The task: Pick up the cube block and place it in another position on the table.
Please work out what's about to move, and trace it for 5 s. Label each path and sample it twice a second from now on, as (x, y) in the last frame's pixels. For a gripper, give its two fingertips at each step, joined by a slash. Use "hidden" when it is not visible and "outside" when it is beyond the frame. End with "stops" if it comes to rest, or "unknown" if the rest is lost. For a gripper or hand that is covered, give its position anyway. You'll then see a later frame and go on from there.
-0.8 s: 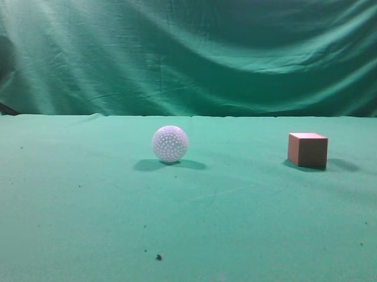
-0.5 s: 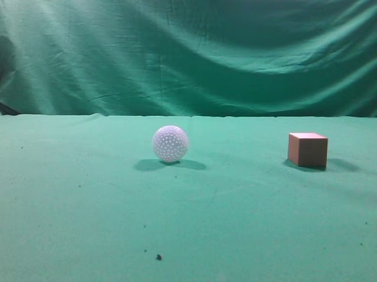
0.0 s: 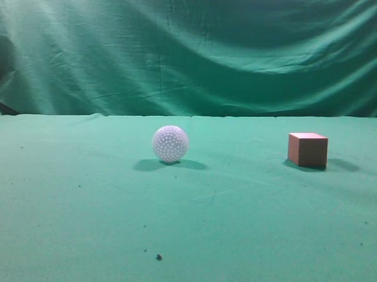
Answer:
pink cube: (307, 149) (307, 149) (307, 149) (307, 149) (307, 149) (307, 149) (307, 145) (302, 88) (297, 102) (289, 127) (289, 127)
black robot gripper: outside outside outside outside (368, 43)/(376, 46) (291, 97)/(348, 101) (284, 141)/(335, 139) (291, 84)/(320, 86) (288, 99)/(313, 101) (281, 114)/(315, 116) (289, 51)/(334, 54)

